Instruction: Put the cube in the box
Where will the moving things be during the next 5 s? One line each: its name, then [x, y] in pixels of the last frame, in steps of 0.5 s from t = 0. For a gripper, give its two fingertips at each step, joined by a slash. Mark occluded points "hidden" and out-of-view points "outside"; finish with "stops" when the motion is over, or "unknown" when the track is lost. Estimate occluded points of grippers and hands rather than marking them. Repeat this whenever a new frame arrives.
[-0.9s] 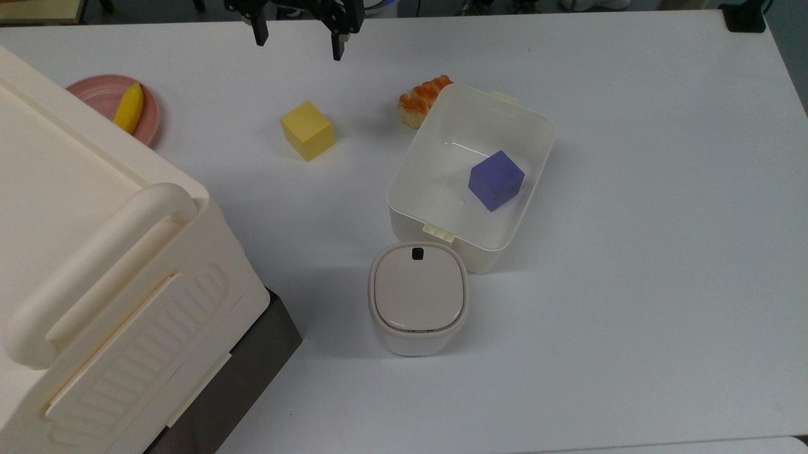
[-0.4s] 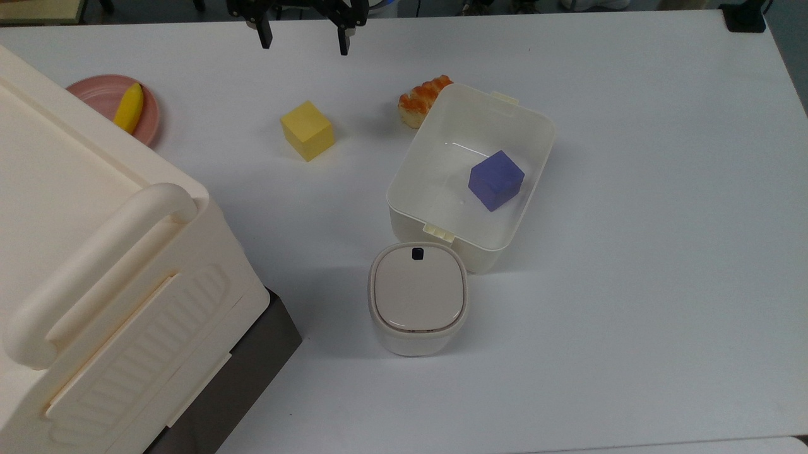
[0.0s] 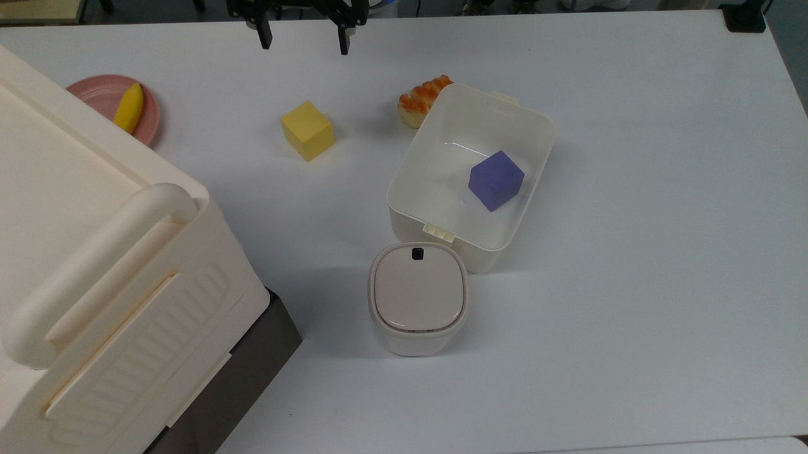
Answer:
yellow cube: [308, 131] [308, 131] [308, 131] [308, 131] [308, 131] [308, 131] [308, 131] [305, 135] [321, 133] [378, 122] [447, 106]
gripper: [270, 44]/[341, 49] [275, 41]/[343, 38] [229, 45]/[290, 32] [263, 88]/[309, 59] [280, 118]/[322, 87] [280, 126]/[319, 94] [283, 136]/[318, 106] [286, 135]/[307, 116] [282, 141]/[308, 123] [350, 105]/[384, 91] [424, 93]/[459, 86]

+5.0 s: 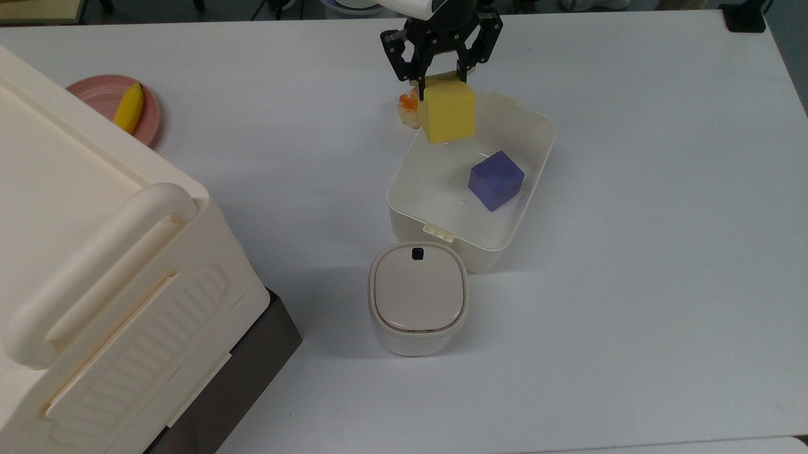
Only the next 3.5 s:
yellow cube: [447, 107] [446, 102] [439, 168] [434, 209] stops
gripper: [423, 94]/[459, 86] [425, 76]/[466, 73] [415, 70]/[480, 65] [376, 50]/[446, 50] [284, 14]/[355, 23] [268, 14]/[338, 24] stops

